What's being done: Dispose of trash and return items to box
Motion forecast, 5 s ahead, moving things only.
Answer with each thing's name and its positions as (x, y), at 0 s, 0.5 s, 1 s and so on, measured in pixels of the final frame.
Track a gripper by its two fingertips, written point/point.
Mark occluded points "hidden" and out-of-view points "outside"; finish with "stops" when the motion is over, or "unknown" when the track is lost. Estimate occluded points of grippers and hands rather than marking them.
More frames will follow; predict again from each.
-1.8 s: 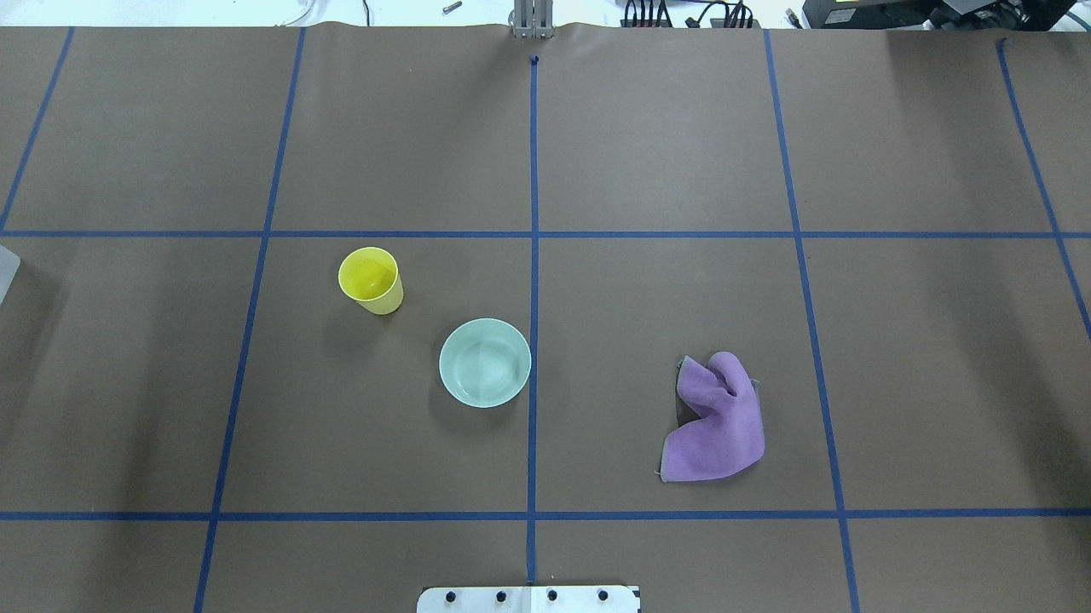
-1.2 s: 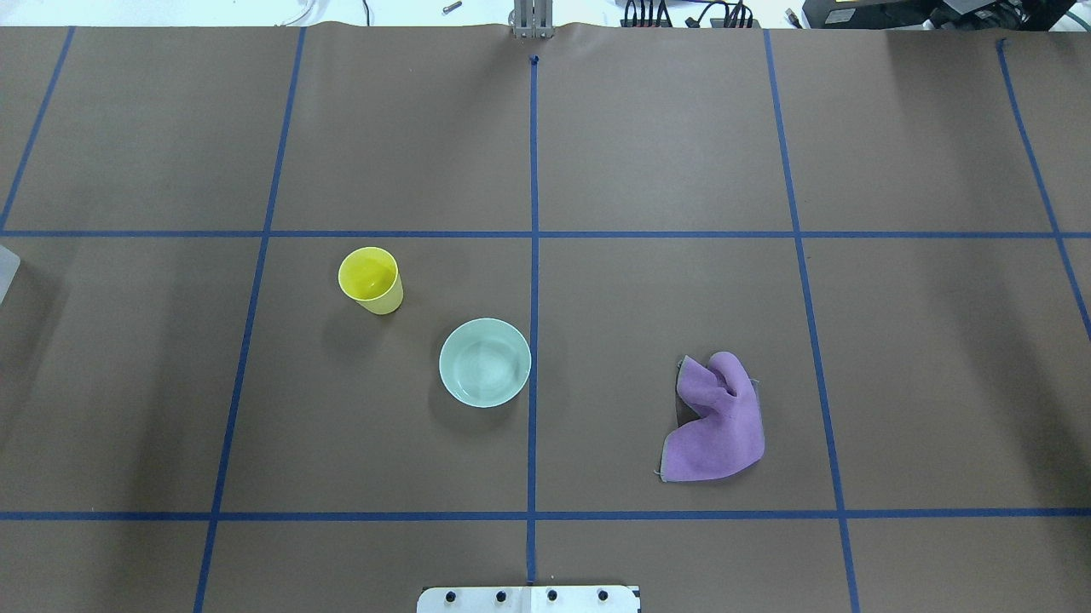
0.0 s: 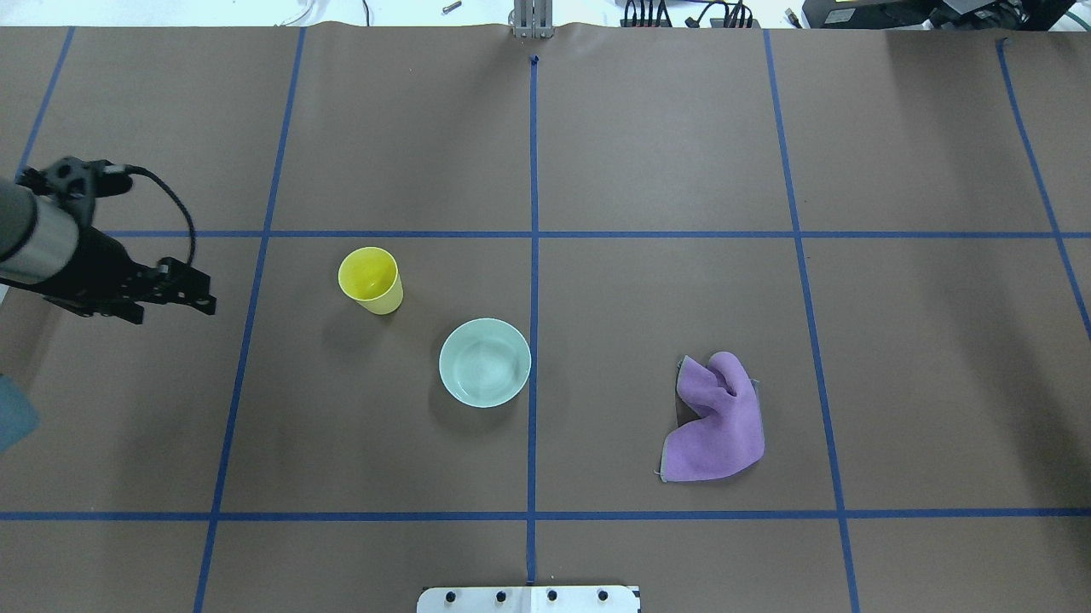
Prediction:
yellow cup: (370, 279) (370, 279) (370, 279) (370, 279) (371, 275) (345, 256) (274, 218) hidden hidden hidden hidden
robot's left gripper: (144, 316)/(212, 308) (262, 328)/(332, 319) (282, 303)/(350, 293) (292, 290)/(357, 280) (320, 287)/(364, 277) (345, 273)/(347, 273) (200, 224)/(202, 224) outside outside outside outside

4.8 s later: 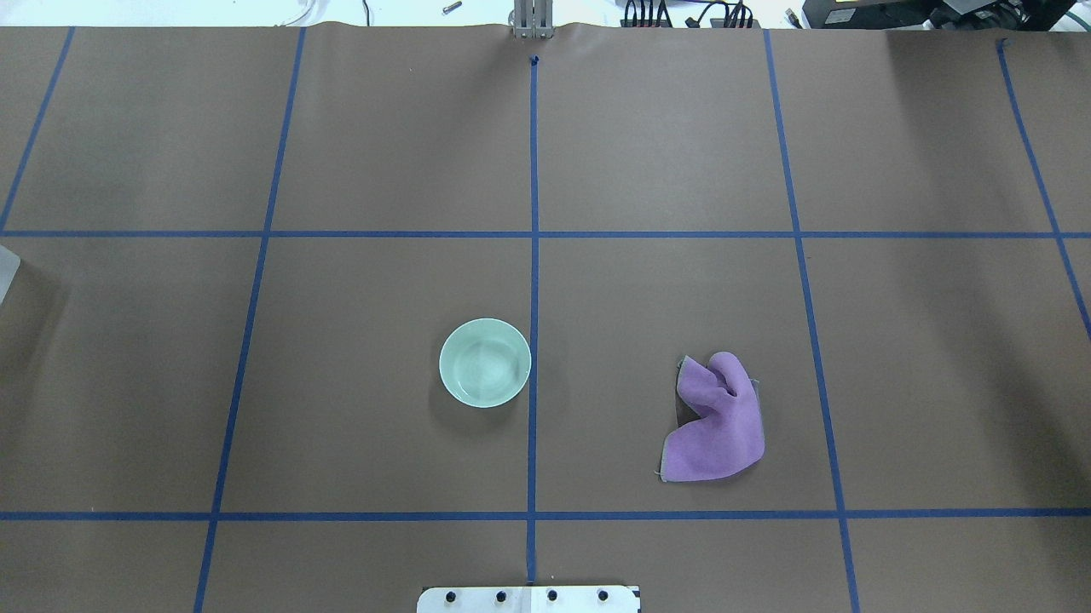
robot's left gripper: outside outside outside outside outside outside (12, 232)/(85, 224) (262, 317)/(332, 309) (369, 353)/(433, 346) (399, 370)/(459, 365) (436, 369)/(462, 365)
robot's right gripper: outside outside outside outside (1089, 259)/outside (1089, 258)/outside (1069, 248)/outside (1036, 247)/outside (1026, 249)/outside stops

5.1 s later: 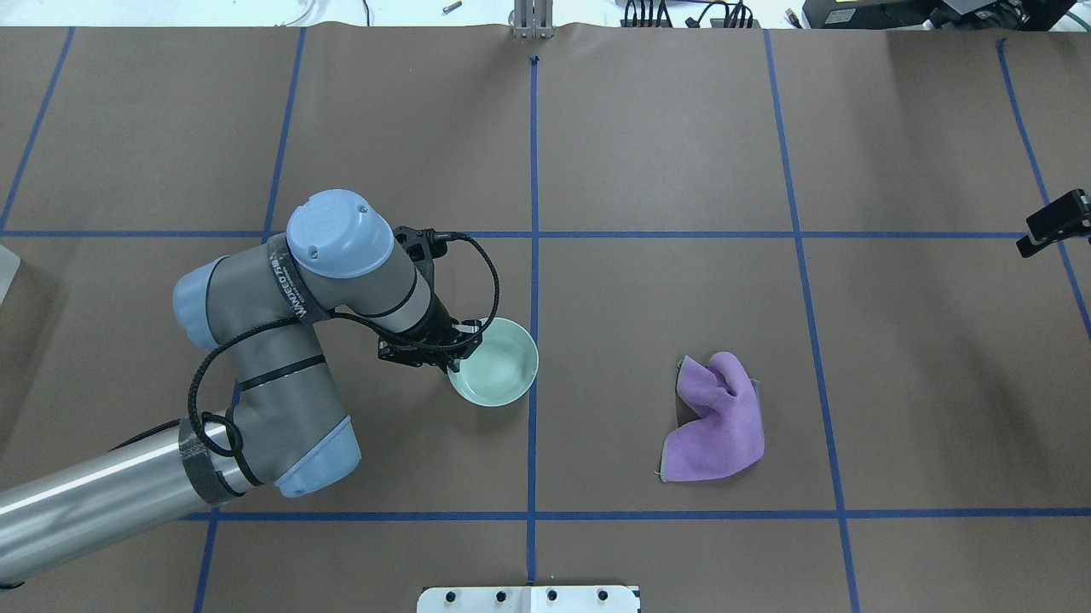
pale green bowl: (493, 361) (427, 310) (174, 243) hidden hidden hidden hidden hidden hidden hidden hidden
robot's left gripper: (445, 368)/(457, 366) (406, 312)/(407, 311) (121, 251)/(123, 251) outside outside outside outside outside outside outside outside
robot's right gripper: (1024, 250)/outside (1025, 250)/outside (1024, 249)/outside (1022, 247)/(1089, 243) (1020, 248)/(1087, 245) (1018, 248)/(1086, 244) (1018, 248)/(1086, 244) (1016, 247)/(1084, 245) (961, 260)/(1032, 264) (803, 300)/(877, 310) (711, 356)/(783, 367)

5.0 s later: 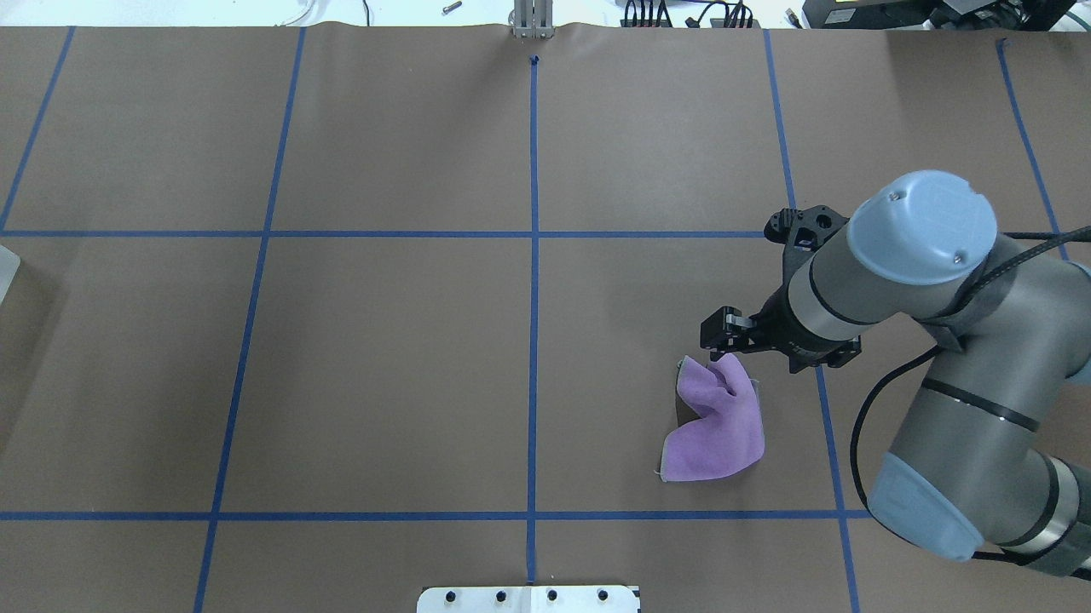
purple cloth: (716, 421) (715, 421) (715, 422) (714, 422) (858, 351) (1082, 301) hidden hidden hidden hidden hidden
robot's right gripper: (714, 354)/(786, 364) (689, 374)/(758, 385) (698, 381)/(751, 389) (732, 386)/(735, 386) (874, 319)/(876, 319) outside outside outside outside outside outside

